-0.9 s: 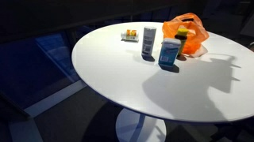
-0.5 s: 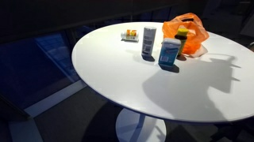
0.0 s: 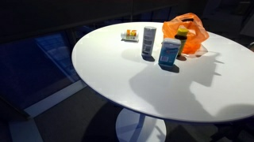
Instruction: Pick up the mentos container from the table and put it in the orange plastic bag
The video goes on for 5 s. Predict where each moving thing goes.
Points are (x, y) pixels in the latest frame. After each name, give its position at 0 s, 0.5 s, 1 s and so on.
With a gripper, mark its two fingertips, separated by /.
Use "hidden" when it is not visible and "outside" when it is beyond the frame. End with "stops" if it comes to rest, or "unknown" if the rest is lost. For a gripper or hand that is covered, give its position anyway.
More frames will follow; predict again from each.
blue mentos container with white lid: (169, 52) (169, 52) (169, 52) (169, 52) (169, 52) (169, 52) (169, 52) (169, 52) (169, 35) (173, 12) (183, 1)
black robot gripper: outside outside outside (187, 25)/(194, 19) (175, 30)/(184, 24) (175, 33)/(184, 27) (172, 43)/(180, 36) (172, 49)/(178, 42) (173, 33)/(178, 28) (175, 12)/(180, 9) outside

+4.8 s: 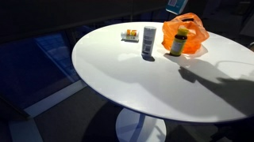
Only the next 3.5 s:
blue mentos container with white lid: (178, 1) (189, 0) (190, 14) (189, 28) (188, 39) hidden hidden hidden
black robot gripper: outside outside outside outside (193, 27)/(201, 27) (197, 19)/(207, 16) outside outside

